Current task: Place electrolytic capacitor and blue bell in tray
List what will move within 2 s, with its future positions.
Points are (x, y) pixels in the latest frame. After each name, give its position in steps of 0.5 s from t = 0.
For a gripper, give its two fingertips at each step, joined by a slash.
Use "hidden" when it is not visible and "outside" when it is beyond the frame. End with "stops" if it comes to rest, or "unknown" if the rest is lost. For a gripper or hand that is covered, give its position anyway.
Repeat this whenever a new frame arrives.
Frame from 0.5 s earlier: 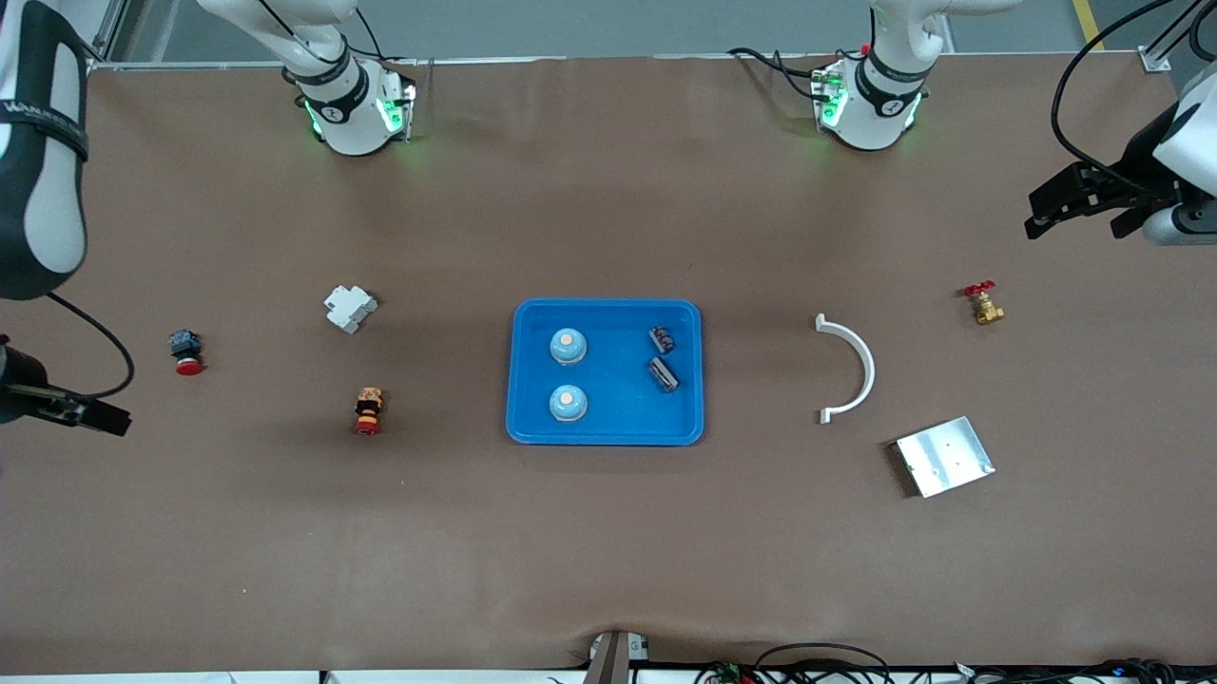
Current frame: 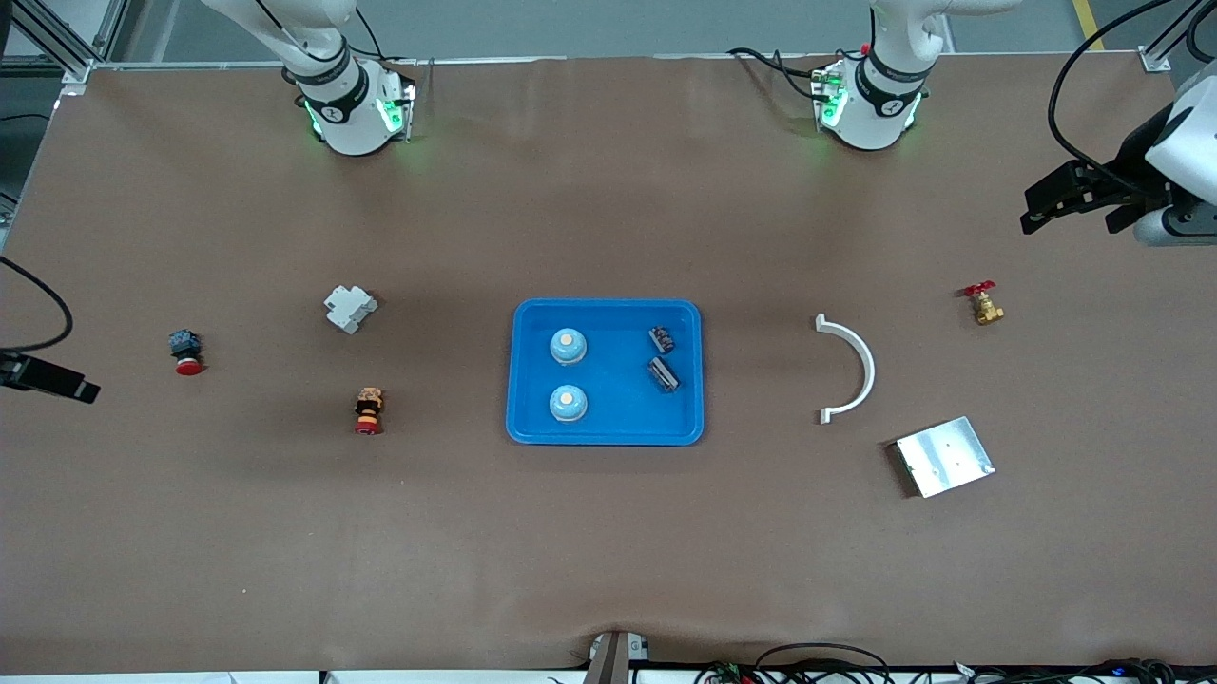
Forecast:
robot's right gripper: (27, 378)/(92, 393) (16, 337)/(83, 350) (31, 305)/(99, 316) (13, 279)/(90, 288) (5, 268)/(85, 274)

